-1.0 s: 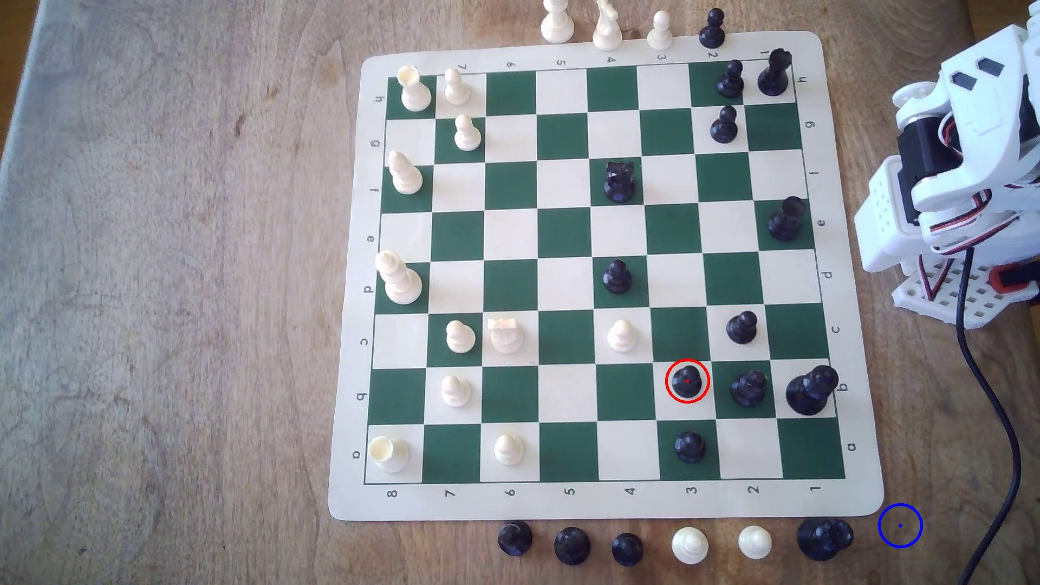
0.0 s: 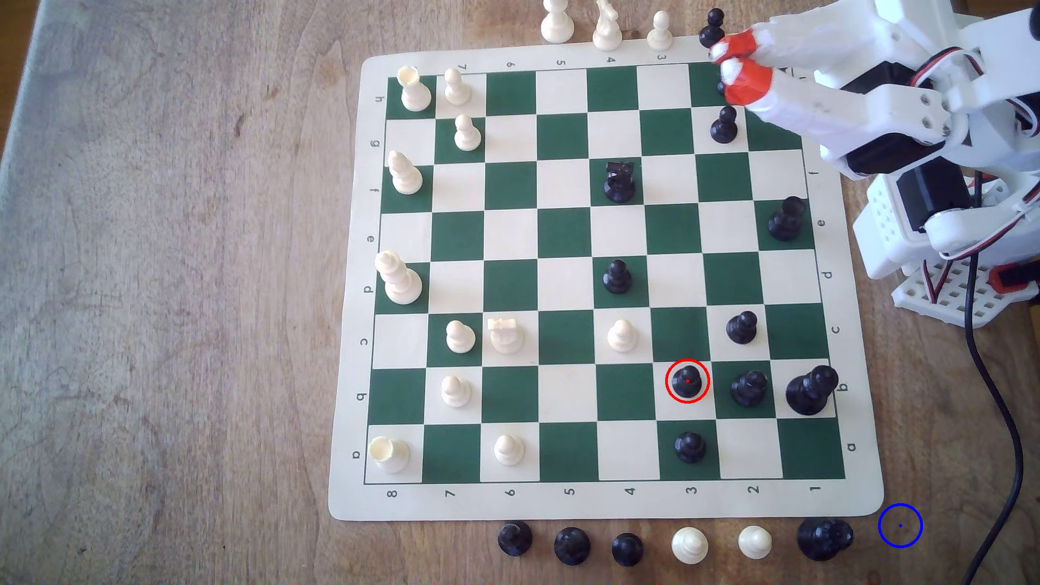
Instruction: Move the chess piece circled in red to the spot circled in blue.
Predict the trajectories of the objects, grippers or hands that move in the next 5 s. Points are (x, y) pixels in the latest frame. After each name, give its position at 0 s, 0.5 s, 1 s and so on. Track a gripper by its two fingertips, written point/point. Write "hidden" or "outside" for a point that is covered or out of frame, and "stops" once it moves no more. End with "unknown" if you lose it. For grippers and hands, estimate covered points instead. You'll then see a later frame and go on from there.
gripper: (728, 95)/(728, 94) (693, 326)/(685, 314) (724, 388)/(700, 369) (694, 395)/(674, 378) (687, 393)/(670, 377) (687, 396)/(672, 382) (692, 398)/(679, 387) (706, 401)/(698, 394) (696, 420)/(688, 413) (829, 441)/(818, 434) (951, 510)/(939, 507)

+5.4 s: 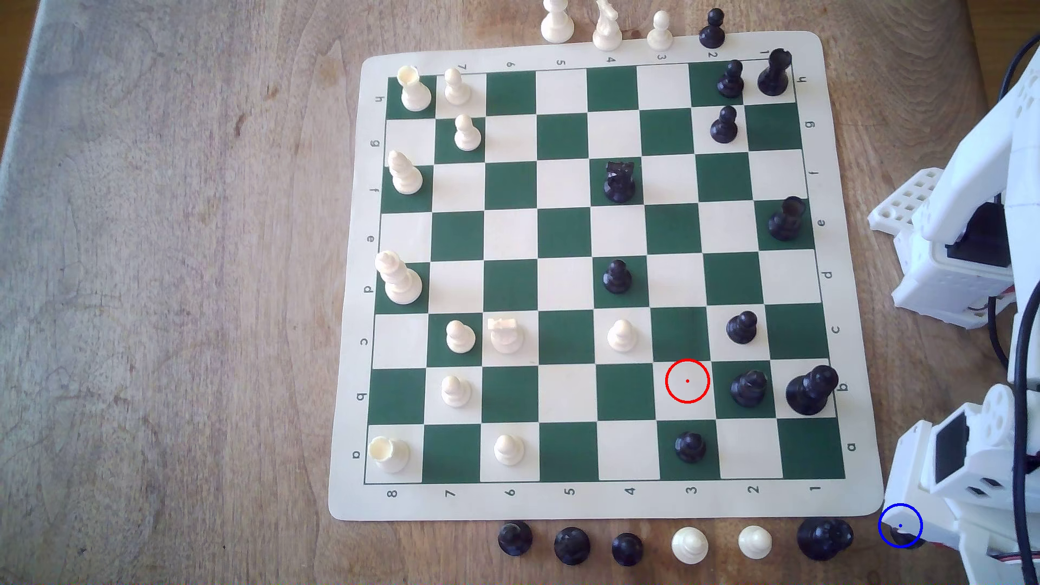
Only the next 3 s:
gripper: (953, 547)/(942, 545) (945, 548)/(934, 547) (944, 541)/(933, 540) (943, 535)/(932, 534) (941, 550)/(931, 548) (941, 551)/(926, 549) (933, 539)/(890, 529)

